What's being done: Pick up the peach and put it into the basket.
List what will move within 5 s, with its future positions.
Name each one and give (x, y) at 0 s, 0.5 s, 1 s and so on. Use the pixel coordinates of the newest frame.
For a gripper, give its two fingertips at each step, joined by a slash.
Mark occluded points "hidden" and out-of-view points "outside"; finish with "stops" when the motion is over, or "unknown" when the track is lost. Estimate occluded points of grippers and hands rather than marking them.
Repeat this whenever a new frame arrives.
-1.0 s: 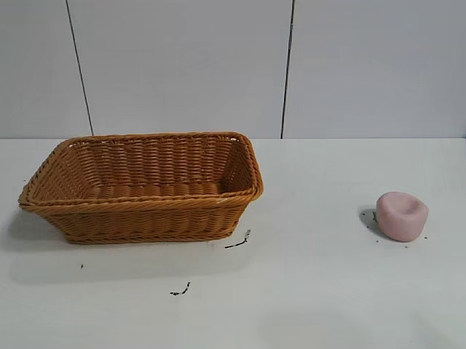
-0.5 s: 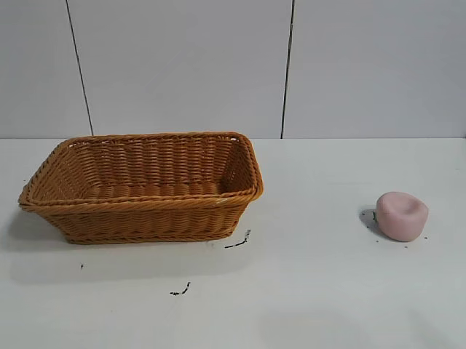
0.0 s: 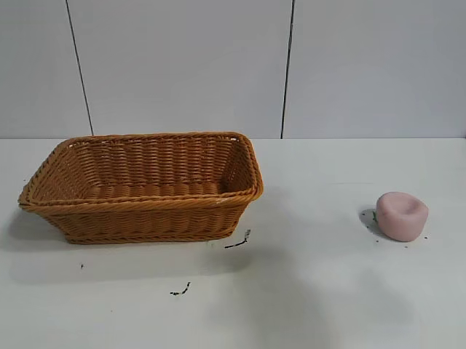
pink plush peach: (402, 216) (402, 216) (402, 216) (402, 216) (403, 215) (412, 149) (381, 55) (221, 71) (182, 165) (181, 178) (181, 180)
black robot gripper: outside outside (374, 199)/(445, 198) (381, 215)/(434, 208) (388, 223)/(418, 211) (399, 155)/(428, 137) (366, 60)/(398, 41) (208, 77)/(237, 57) (171, 169)/(196, 156) (149, 157)/(208, 145) (202, 71)/(263, 69)

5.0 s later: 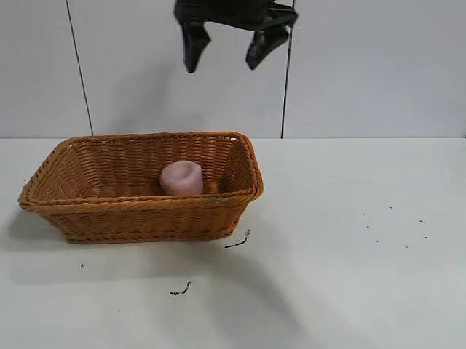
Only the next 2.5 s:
black robot gripper: (191, 72)/(252, 69) (330, 64)/(388, 66) (359, 50)/(423, 53) outside outside outside

